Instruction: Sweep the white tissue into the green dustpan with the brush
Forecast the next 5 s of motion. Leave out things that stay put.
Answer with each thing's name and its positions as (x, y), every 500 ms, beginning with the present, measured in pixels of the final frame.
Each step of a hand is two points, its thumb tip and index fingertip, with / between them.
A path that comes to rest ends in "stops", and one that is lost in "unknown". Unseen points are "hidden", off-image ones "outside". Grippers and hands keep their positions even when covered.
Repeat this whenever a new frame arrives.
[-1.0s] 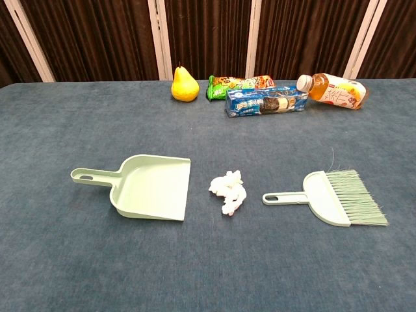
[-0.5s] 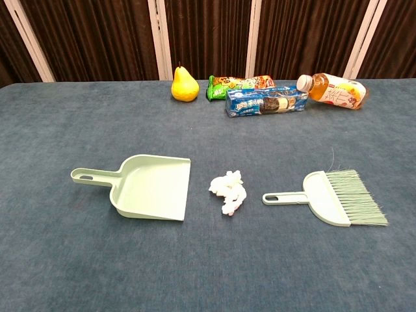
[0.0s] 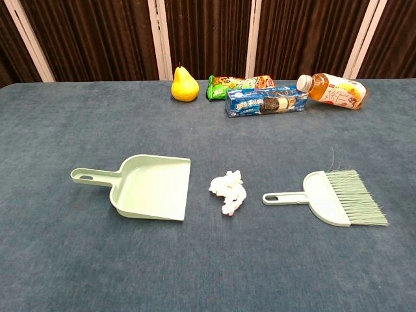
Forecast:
pale green hand brush: (334, 199) (334, 199) (334, 199) (334, 199) (336, 201) (325, 191) (307, 156) (317, 135) (320, 135) (321, 142) (318, 150)
left robot hand: outside outside outside outside outside outside (0, 175)/(17, 112) (29, 168)/(69, 109) (62, 173)/(83, 148) (84, 185)/(99, 166) (88, 182)/(98, 168)
right robot hand: outside (363, 150)/(350, 126) (311, 185)/(301, 164) (292, 205)/(284, 186) (292, 211)/(290, 196) (285, 187)/(284, 173) (295, 123)/(295, 113) (309, 102)/(311, 91) (314, 101)/(315, 90) (318, 109)/(318, 98) (317, 117)/(315, 107)

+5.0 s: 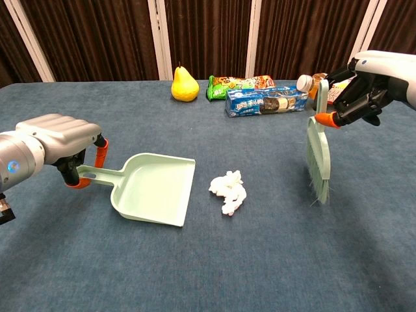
pale green dustpan: (148, 187) (160, 189) (179, 192) (187, 191) (185, 193) (193, 196) stops
pale green hand brush: (318, 150) (307, 166) (272, 181) (200, 164) (256, 123) (265, 177) (221, 161) (255, 120) (303, 118) (347, 123) (332, 174)
crumpled white tissue wad: (225, 183) (225, 183) (225, 178) (194, 171) (192, 170) (203, 177) (200, 180) stops
curled white tissue piece: (234, 200) (234, 200) (231, 199) (185, 203) (181, 202) (188, 206) stops
left robot hand: (88, 182)/(98, 168) (100, 183)/(109, 168) (119, 186)/(127, 172) (125, 189)/(133, 174) (125, 189)/(132, 174) (132, 190)/(139, 175) (134, 191)/(141, 176) (130, 197)/(145, 157) (110, 172)/(134, 104) (67, 155)/(94, 77) (22, 175)/(54, 92)
right robot hand: (317, 117)/(315, 107) (302, 135)/(302, 124) (253, 148)/(254, 137) (187, 120)/(192, 111) (249, 86)/(251, 75) (248, 146)/(248, 135) (211, 120)/(214, 111) (251, 78)/(254, 68) (308, 80)/(312, 68) (361, 100)/(357, 75) (354, 147)/(336, 88)

